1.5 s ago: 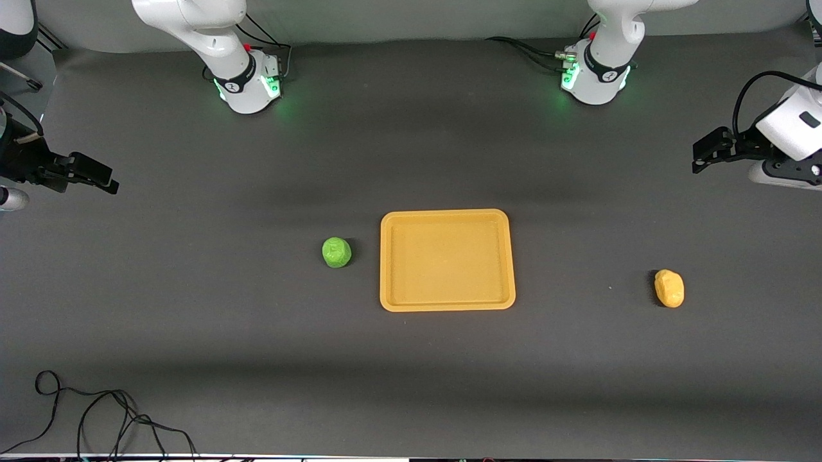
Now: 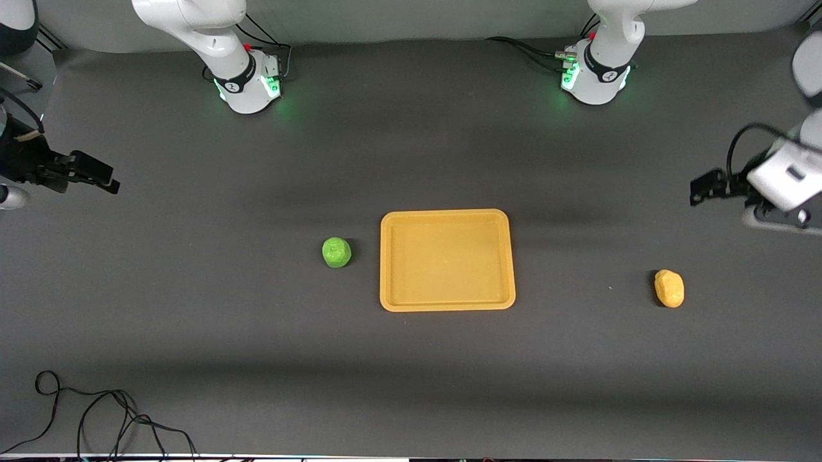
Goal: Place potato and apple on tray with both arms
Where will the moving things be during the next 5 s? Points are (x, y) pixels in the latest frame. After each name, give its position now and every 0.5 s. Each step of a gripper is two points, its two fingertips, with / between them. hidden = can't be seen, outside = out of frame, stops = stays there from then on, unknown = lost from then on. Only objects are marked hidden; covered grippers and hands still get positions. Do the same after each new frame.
green apple: (337, 252) (337, 252) (337, 252) (337, 252) (337, 252) (337, 252) (332, 249) (316, 241) (295, 223) (303, 226) (354, 225)
yellow potato: (669, 287) (669, 287) (669, 286) (665, 281) (615, 272) (546, 257) hidden hidden hidden (493, 255) (493, 255)
robot's left gripper: (695, 201)/(745, 206) (690, 255)/(735, 260) (658, 286)/(694, 292) (655, 276)/(676, 279) (602, 274)/(624, 275) (511, 255)/(532, 255) (488, 254)/(509, 254) (487, 254)/(507, 253) (481, 254)/(514, 252) (494, 256)/(530, 253) (616, 226)/(664, 230)
robot's right gripper: (69, 189)/(116, 190) (179, 192)/(227, 190) (245, 193)/(291, 189) (290, 229)/(330, 227) (306, 249)/(341, 247) (313, 255)/(346, 253) (326, 255)/(348, 253) (308, 249)/(333, 248) (277, 221)/(307, 220) (278, 224)/(308, 223) (345, 217)/(376, 218)

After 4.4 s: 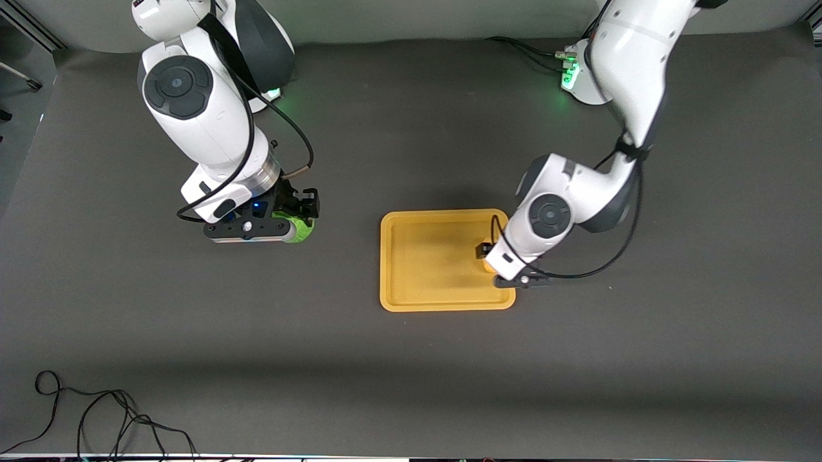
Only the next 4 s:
green apple: (295, 226) (346, 223) (401, 236) (440, 248) (440, 258) stops
robot's left gripper: (486, 256)/(521, 254) (596, 232)/(641, 234) (697, 198)/(749, 203) (712, 187)/(769, 192) (709, 184)/(766, 190) (710, 183)/(766, 190) (710, 183)/(766, 190) (705, 183)/(761, 190) (703, 183)/(759, 191)
robot's right gripper: (278, 224)/(308, 223) (325, 221)/(356, 222) (417, 216)/(445, 218) (424, 253)/(448, 255) (427, 260)/(453, 262) (421, 247)/(460, 250) (312, 203)/(362, 210) (137, 198)/(190, 200) (55, 199)/(107, 200)

